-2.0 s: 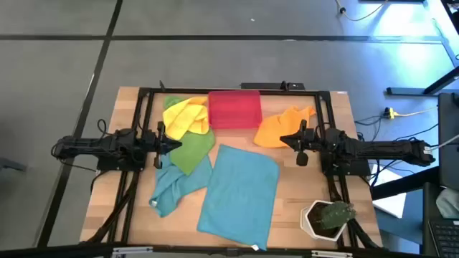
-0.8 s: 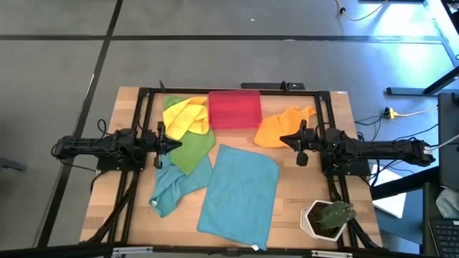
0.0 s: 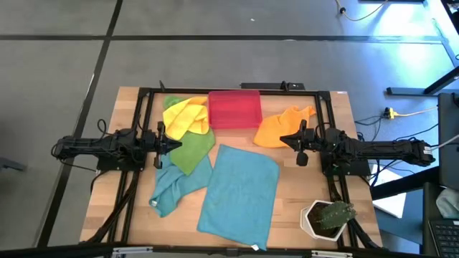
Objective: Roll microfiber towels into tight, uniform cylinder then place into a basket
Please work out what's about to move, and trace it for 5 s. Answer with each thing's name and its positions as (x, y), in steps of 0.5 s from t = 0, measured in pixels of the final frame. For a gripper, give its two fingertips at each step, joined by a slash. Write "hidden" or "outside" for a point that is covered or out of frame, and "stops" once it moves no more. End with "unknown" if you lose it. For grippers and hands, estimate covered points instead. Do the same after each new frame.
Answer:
robot's right gripper: (280, 139)/(280, 138) (280, 139)/(280, 138) (280, 139)/(280, 138) (280, 139)/(280, 138) (280, 139)/(280, 138) (280, 139)/(280, 138) (281, 137)/(281, 136) (279, 145)/(279, 144) (267, 165)/(267, 163) (268, 185)/(263, 173) (268, 211)/(261, 198)

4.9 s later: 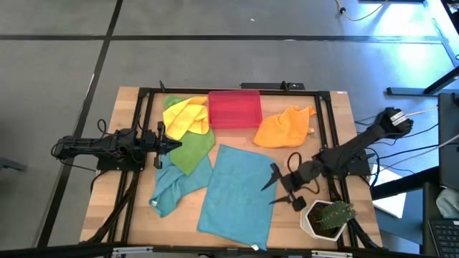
blue microfiber towel: (240, 196) (240, 196) (240, 196) (240, 196) (240, 196) (240, 196) (240, 194) (240, 190) (240, 184) stops
robot's left gripper: (182, 144)/(182, 145) (182, 144)/(182, 145) (182, 144)/(182, 145) (182, 144)/(182, 145) (182, 144)/(182, 145) (182, 144)/(182, 145) (182, 144)/(182, 145) (179, 137)/(178, 138) (181, 154)/(181, 155) (196, 173)/(195, 174) (218, 182)/(217, 183)
robot's right gripper: (269, 205)/(262, 193) (261, 224)/(253, 212) (267, 235)/(260, 226) (262, 239)/(256, 230) (262, 247)/(255, 236) (262, 238)/(258, 234) (257, 232)/(257, 232) (254, 218)/(254, 218) (255, 199)/(255, 199) (256, 188)/(256, 188) (257, 189)/(257, 189)

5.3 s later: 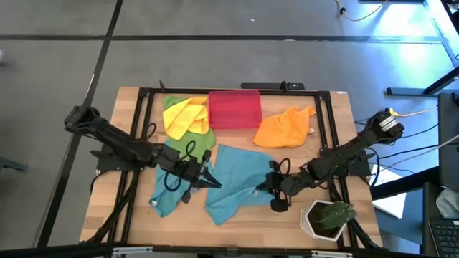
blue microfiber towel: (240, 181) (241, 180) (241, 179) (242, 178) (242, 177) (243, 176) (244, 174) stops
robot's left gripper: (222, 187)/(221, 187) (230, 195)/(230, 196) (230, 205)/(228, 212) (227, 210)/(224, 216) (227, 206)/(223, 212) (228, 197)/(225, 202) (228, 197)/(227, 198) (228, 195)/(228, 195) stops
robot's right gripper: (257, 189)/(257, 189) (259, 186)/(259, 186) (261, 179)/(261, 178) (264, 172)/(264, 172) (265, 171)/(265, 171) (266, 171)/(266, 171) (266, 169)/(267, 168) (269, 169)/(270, 166) (272, 183)/(272, 175) (272, 183)/(273, 174) (273, 179)/(273, 175)

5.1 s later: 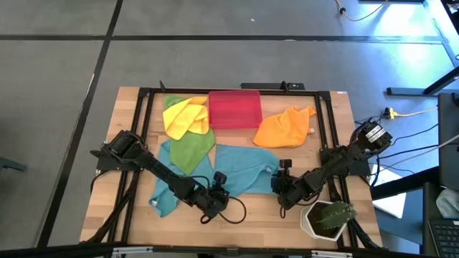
robot's right gripper: (273, 179)/(273, 175) (275, 177)/(275, 173) (275, 176)/(275, 173) (276, 176)/(276, 169) (275, 177)/(276, 170) (273, 169)/(275, 164) (276, 169)/(277, 163) (279, 172)/(280, 166) stops

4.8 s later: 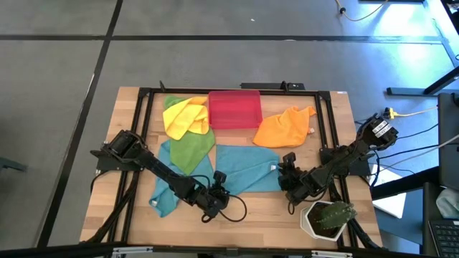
blue microfiber towel: (247, 171) (247, 171) (247, 171) (247, 171) (247, 171) (247, 171) (247, 171) (247, 171) (247, 172) (246, 181) (243, 188)
robot's left gripper: (229, 193)/(229, 193) (229, 193)/(229, 193) (229, 192)/(229, 192) (229, 192)/(229, 192) (229, 192)/(229, 192) (229, 192)/(229, 192) (229, 192)/(229, 192) (229, 192)/(229, 192) (231, 199)/(231, 199) (228, 217)/(228, 217) (229, 229)/(229, 229)
robot's right gripper: (279, 169)/(278, 165) (282, 168)/(281, 164) (279, 168)/(278, 165) (278, 168)/(277, 164) (278, 167)/(277, 165) (279, 167)/(277, 162) (280, 166)/(277, 162) (279, 165)/(277, 162) (277, 163)/(277, 163) (273, 185)/(273, 184) (276, 210)/(276, 210)

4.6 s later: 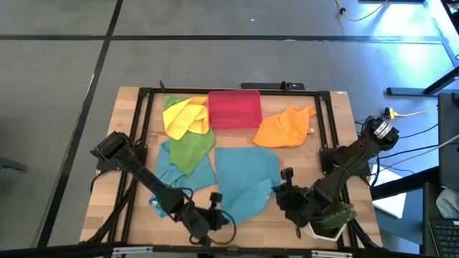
robot's left gripper: (229, 224)/(229, 224) (228, 222)/(228, 222) (221, 190)/(221, 190) (218, 185)/(218, 185) (220, 210)/(220, 210) (217, 197)/(217, 197) (219, 187)/(219, 187) (218, 187)/(218, 187) (217, 179)/(217, 179) (216, 176)/(216, 176) (211, 168)/(212, 172)
robot's right gripper: (273, 190)/(273, 190) (276, 209)/(276, 209) (277, 181)/(277, 181) (277, 171)/(277, 171) (277, 195)/(277, 195) (278, 190)/(278, 190) (277, 176)/(277, 176) (275, 173)/(275, 173) (274, 168)/(274, 168) (272, 165)/(272, 165) (271, 162)/(271, 162)

